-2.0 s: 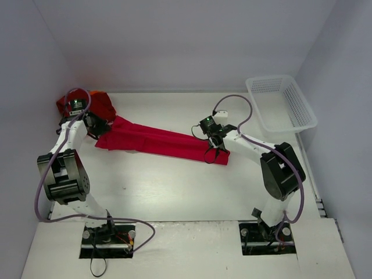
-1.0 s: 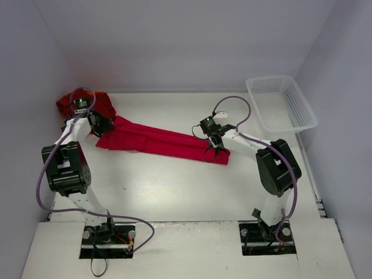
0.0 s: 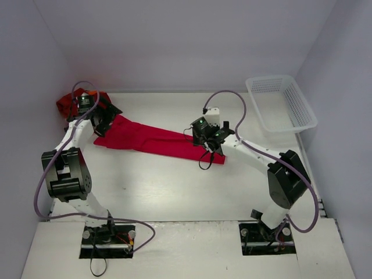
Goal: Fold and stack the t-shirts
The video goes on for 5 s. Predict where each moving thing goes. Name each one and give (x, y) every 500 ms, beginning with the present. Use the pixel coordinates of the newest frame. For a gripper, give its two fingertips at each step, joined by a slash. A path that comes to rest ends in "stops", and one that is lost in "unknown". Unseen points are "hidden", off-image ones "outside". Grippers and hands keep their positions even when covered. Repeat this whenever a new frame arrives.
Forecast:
red t-shirt: (156, 140) (156, 140) (156, 140) (158, 140) (159, 139) (162, 141) (162, 152) (153, 163) (152, 164) (155, 164) (161, 163)
left gripper: (107, 99)/(122, 112) (114, 106)/(130, 120) (117, 112)/(131, 125) (121, 114)/(137, 128) (124, 108)/(138, 122) (129, 104)/(143, 118) (132, 101)/(145, 116) (133, 101)/(146, 117) (133, 101)/(146, 117) (143, 100)/(155, 116) (156, 98)/(167, 115)
right gripper: (196, 141)/(226, 124) (190, 143)/(219, 126) (192, 142)/(220, 127) (192, 143)/(219, 128) (191, 148)/(217, 132) (188, 154)/(214, 140) (175, 166)/(201, 156) (155, 175)/(181, 166) (151, 176)/(177, 168) stops

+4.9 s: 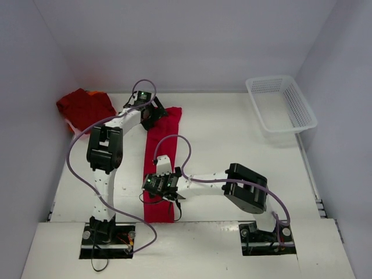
red t-shirt: (160, 163) (161, 163) (163, 162) (164, 162) (164, 162) (164, 162) (164, 162) (166, 161) (175, 161) (173, 157) (170, 152)
left gripper: (156, 98)/(167, 115) (157, 98)/(168, 115) (153, 92)/(165, 110) (140, 101)/(154, 120) (144, 111)/(157, 131) (158, 105)/(169, 123) (165, 103)/(175, 121) (168, 103)/(178, 121) (184, 105)/(192, 123) (179, 101)/(187, 119) (172, 98)/(182, 115)
right gripper: (151, 176)/(178, 169) (152, 175)/(179, 168) (159, 168)/(188, 160) (179, 145)/(212, 142) (186, 138)/(220, 137) (195, 133)/(230, 134) (202, 130)/(237, 133) (205, 130)/(239, 133) stops

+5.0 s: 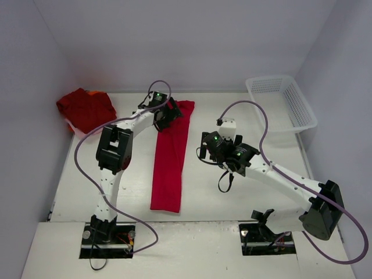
left gripper: (172, 98)/(182, 115) (155, 97)/(170, 116) (143, 126)/(160, 145) (144, 154)/(162, 174) (145, 164)/(162, 184) (143, 168)/(160, 188) (141, 172)/(158, 192) (141, 173)/(158, 192) (141, 176)/(159, 195) (143, 180)/(159, 201) (153, 197)/(159, 204)
right gripper: (205, 133)/(239, 135) (204, 133)/(239, 136) (193, 151)/(225, 151) (180, 170)/(209, 167) (173, 178)/(202, 174) (170, 182)/(197, 178) (166, 187)/(193, 183) (165, 189)/(191, 185) (166, 189)/(189, 186) (167, 189)/(189, 187) (169, 189)/(187, 188)

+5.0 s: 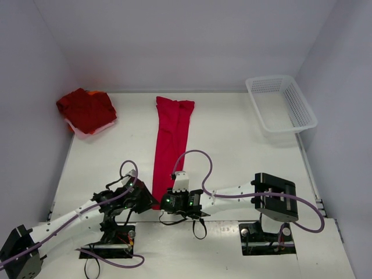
red t-shirt: (170, 152) (170, 151) (171, 150) (171, 145) (172, 141) (173, 139) (173, 137) stops
left gripper: (154, 199)/(159, 204) (156, 202)/(158, 204) (157, 198)/(159, 200) (159, 188)/(160, 190) (160, 177)/(161, 179) (159, 172)/(160, 174) (161, 167)/(162, 169) (162, 163)/(163, 165) (162, 159)/(163, 161) (163, 153)/(165, 155) (165, 150)/(166, 152)
right gripper: (170, 189)/(187, 188) (175, 191)/(179, 191) (175, 190)/(177, 190) (177, 182)/(179, 182) (179, 171)/(181, 171) (180, 165)/(183, 165) (181, 161)/(184, 161) (181, 156)/(184, 156) (180, 153)/(182, 153) (181, 147)/(184, 147) (182, 143)/(185, 143)

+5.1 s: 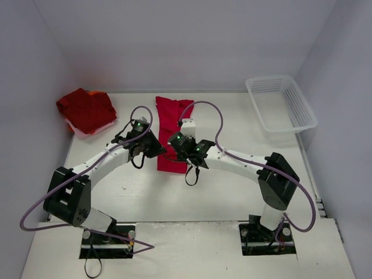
left gripper: (165, 149)/(166, 151) (165, 145)/(166, 147) (164, 141)/(165, 143) (164, 139)/(165, 141) (164, 138)/(165, 140) (163, 137)/(164, 138) (149, 110)/(164, 129) (140, 123)/(158, 141) (130, 122)/(150, 140) (118, 119)/(141, 137) (99, 117)/(126, 132)
right gripper: (183, 143)/(185, 143) (182, 138)/(184, 138) (182, 135)/(184, 135) (182, 133)/(184, 133) (181, 132)/(184, 132) (181, 131)/(183, 131) (172, 129)/(200, 122) (166, 143)/(198, 132) (170, 151)/(195, 152) (174, 158)/(193, 171) (169, 164)/(190, 176)

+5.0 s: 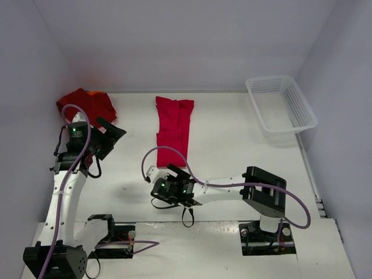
left gripper: (99, 117)/(126, 132) (95, 118)/(123, 132) (93, 119)/(122, 133) (92, 120)/(121, 134) (91, 122)/(120, 135) (92, 123)/(120, 136) (91, 123)/(120, 136) (91, 124)/(120, 137) (90, 123)/(119, 136) (90, 125)/(119, 138) (90, 127)/(119, 139)
right gripper: (169, 164)/(189, 176) (165, 163)/(185, 172) (168, 159)/(187, 169) (168, 156)/(187, 164) (166, 155)/(185, 159) (166, 154)/(185, 155) (167, 150)/(186, 152) (166, 150)/(186, 150) (166, 158)/(185, 158) (169, 161)/(186, 162) (169, 163)/(185, 164)

